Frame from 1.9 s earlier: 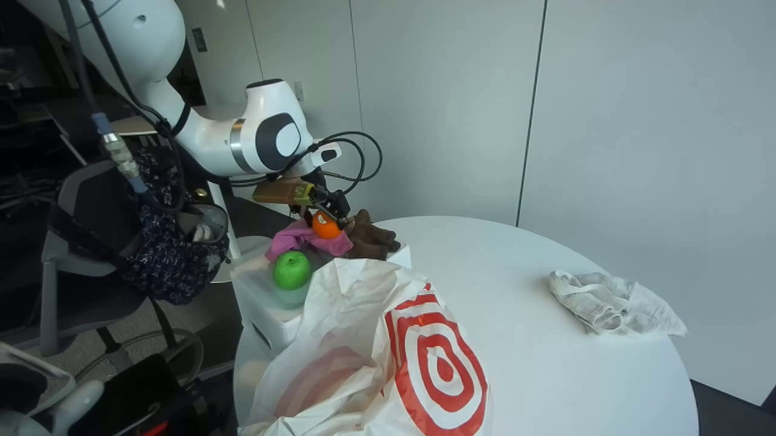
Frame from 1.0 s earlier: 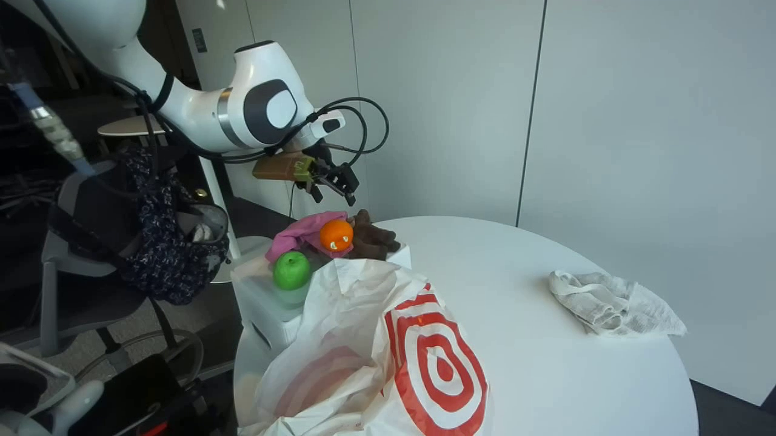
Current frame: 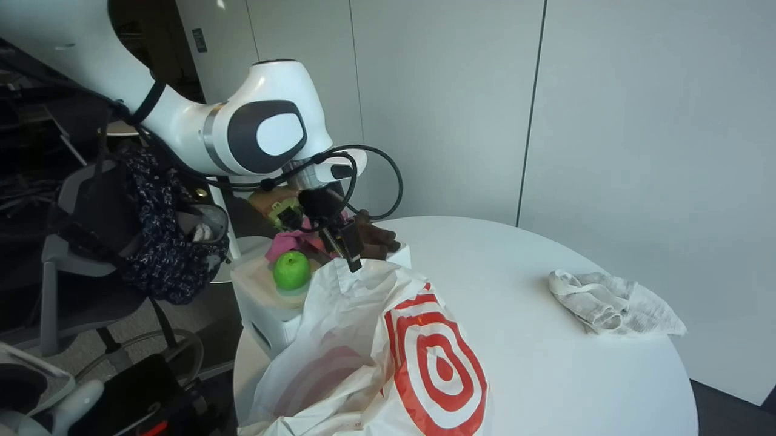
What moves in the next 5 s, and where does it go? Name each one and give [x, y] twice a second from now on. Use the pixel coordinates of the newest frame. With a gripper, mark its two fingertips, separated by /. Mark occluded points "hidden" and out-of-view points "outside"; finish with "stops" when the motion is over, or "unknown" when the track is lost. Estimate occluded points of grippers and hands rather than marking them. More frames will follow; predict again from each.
yellow tub with orange lid: hidden hidden hidden hidden hidden hidden hidden hidden hidden [369, 375] [360, 311]
gripper: [358, 268]/[334, 252] [313, 352]/[303, 318] [321, 393]/[316, 351] outside/[360, 398] outside/[369, 405] outside/[379, 408] outside/[390, 412] outside/[398, 420] [388, 427]/[391, 401] [369, 382]/[368, 357] [363, 317]/[353, 297]

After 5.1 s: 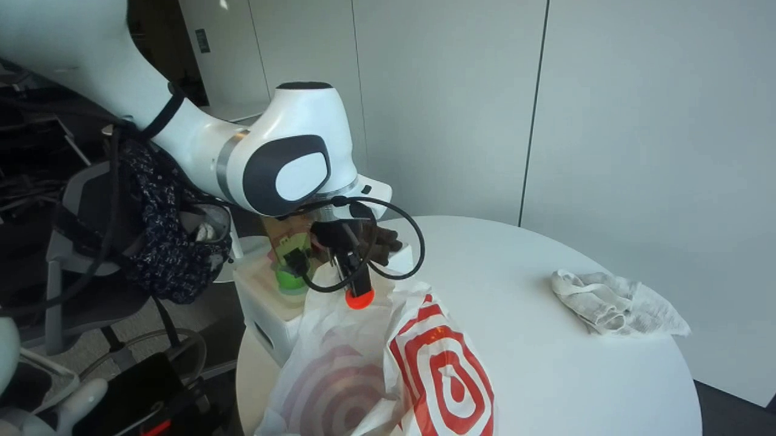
yellow tub with orange lid: [358, 292] [312, 231] [285, 212] [303, 210] [316, 216] [319, 222] [319, 227] [319, 228] hidden hidden hidden
gripper: [358, 297]/[346, 279] [316, 233]/[298, 221] [292, 215]/[270, 205] [308, 211]/[287, 206] [321, 217]/[301, 214] [329, 221]/[305, 219] [331, 207]/[300, 203] [362, 227]/[332, 217] [357, 289]/[336, 266] [329, 354]/[317, 320] [361, 406]/[352, 365]

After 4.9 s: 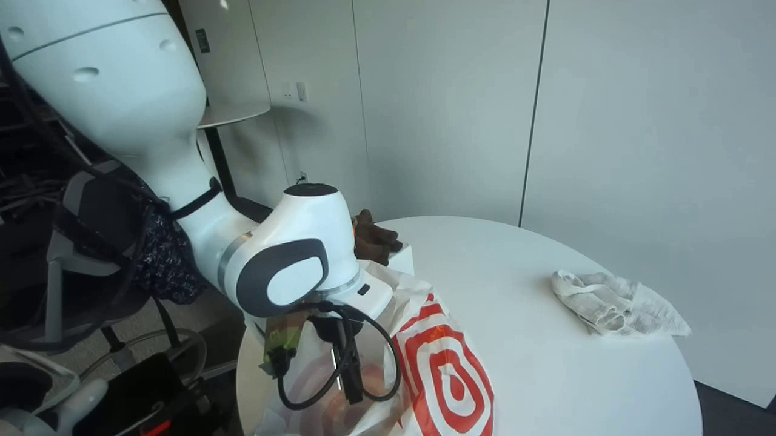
white plastic bag with red bullseye: [378, 358] [382, 361] [384, 363] [386, 365] [388, 366] [389, 366] [393, 368] [400, 372] stops
gripper: [354, 399]/[345, 359] [401, 435]/[393, 392] outside/[405, 408] outside/[425, 421] outside/[437, 427] outside/[432, 434] outside/[429, 427] outside outside outside [413, 418]/[411, 394]

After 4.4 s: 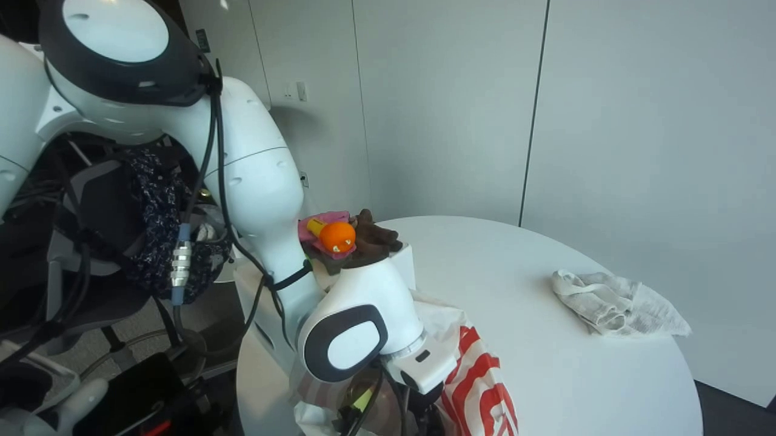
yellow tub with orange lid: [319, 228] hidden hidden hidden hidden hidden [329, 236] [329, 239] [329, 243] [327, 241] hidden
yellow tub with purple lid: hidden hidden hidden [339, 316] [332, 283] [325, 250] [317, 231] [311, 249] [312, 254] [312, 253] hidden
gripper: outside [425, 428]/[423, 402] [363, 399]/[358, 377] [339, 325]/[328, 310] [351, 266]/[335, 257] [330, 242]/[312, 235] [316, 236]/[297, 229] [313, 251]/[286, 241] [327, 246]/[296, 233] [362, 270]/[336, 248] [356, 316]/[342, 279]

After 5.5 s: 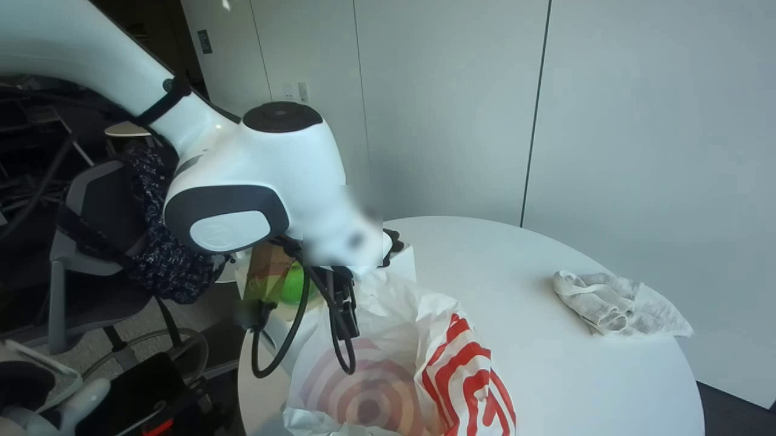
white plastic bag with red bullseye: [399, 363] [399, 363] [399, 363] [399, 367] [399, 368] [401, 371] [405, 376] [406, 372] [406, 370] [407, 370] [416, 374]
gripper: [350, 333]/[345, 288] [344, 376]/[345, 328] [361, 405]/[362, 358] outside/[381, 405] outside/[387, 417] outside/[393, 424] outside outside [414, 423]/[415, 416] outside/[420, 407] outside/[439, 419]

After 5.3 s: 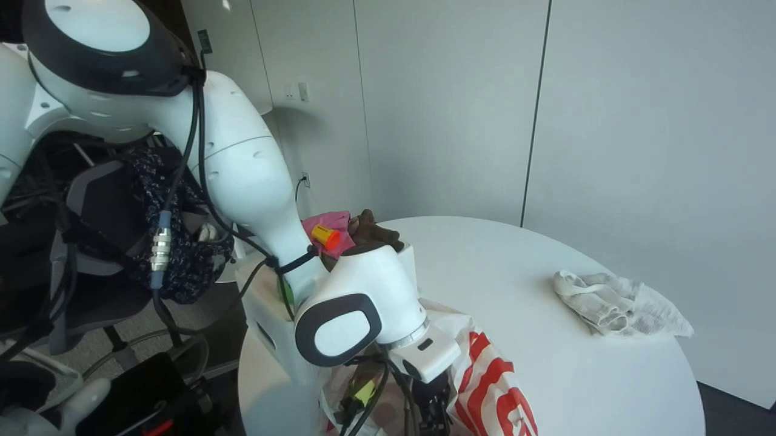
green pear: hidden hidden hidden [424, 395] [387, 363] [340, 332] [304, 269] [296, 227] [321, 223] [337, 224] [349, 224]
gripper: outside/[451, 425] outside outside [428, 435]/[428, 402] [383, 388]/[380, 359] [336, 362]/[328, 334] [303, 278]/[285, 256] [303, 244]/[281, 228] [331, 230]/[308, 220] [359, 225]/[338, 219] [363, 219]/[342, 215]

